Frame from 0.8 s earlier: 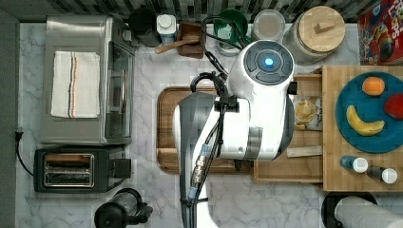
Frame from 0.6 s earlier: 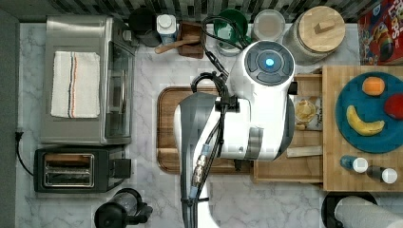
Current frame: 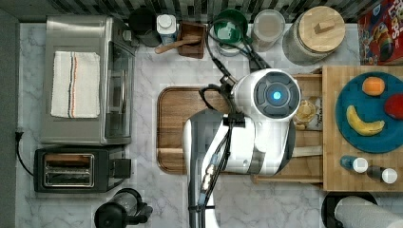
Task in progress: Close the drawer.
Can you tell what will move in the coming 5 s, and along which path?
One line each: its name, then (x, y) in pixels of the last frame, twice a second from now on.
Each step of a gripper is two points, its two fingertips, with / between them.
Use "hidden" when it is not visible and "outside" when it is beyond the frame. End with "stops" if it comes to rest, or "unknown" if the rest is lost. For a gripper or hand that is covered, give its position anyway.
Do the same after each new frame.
wooden drawer with black handle: (292, 128) (292, 128) (292, 128) (292, 128) (292, 128) (292, 128) (292, 128) (301, 128) (316, 128) (333, 128) (351, 128)
bag of chips: (297, 114) (297, 114) (297, 114) (297, 114) (297, 114) (297, 114) (297, 114) (306, 114) (321, 114) hidden hidden
pale wooden utensil: (309, 151) (309, 151) (309, 151) (309, 151) (309, 151) (309, 151) (309, 151) (317, 151) (332, 151) hidden hidden
gripper: (245, 102)/(234, 92) (235, 117)/(206, 109) (211, 114)/(191, 115) (204, 105)/(199, 106) (211, 113)/(206, 114) (217, 124)/(212, 125) (228, 124)/(223, 125) (246, 123)/(241, 124) (259, 122)/(255, 124) (281, 121)/(276, 123) (303, 120)/(298, 121)

